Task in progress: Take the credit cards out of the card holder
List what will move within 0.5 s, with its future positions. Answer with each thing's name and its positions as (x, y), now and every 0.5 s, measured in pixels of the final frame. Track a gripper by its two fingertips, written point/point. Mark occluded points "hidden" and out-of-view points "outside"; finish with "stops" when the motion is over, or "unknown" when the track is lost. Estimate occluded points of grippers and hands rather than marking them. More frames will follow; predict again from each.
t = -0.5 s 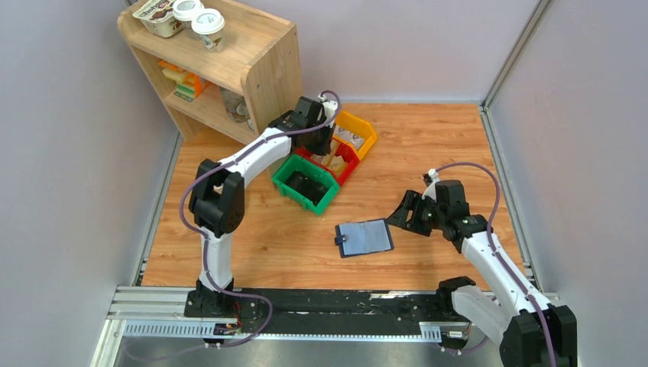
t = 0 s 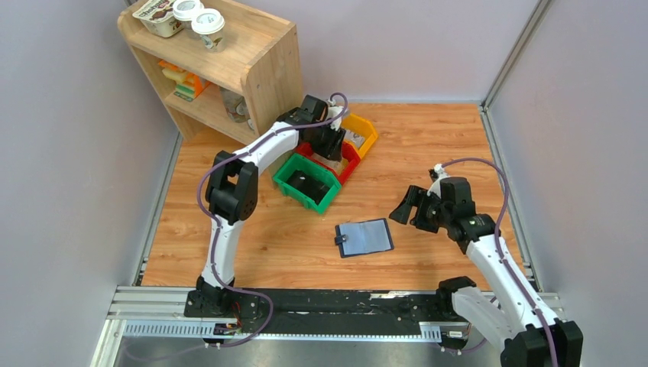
robot's left gripper: (331, 155)/(340, 160) (314, 141)/(333, 149)
robot's right gripper: (391, 215)/(411, 221) (431, 189)/(462, 199)

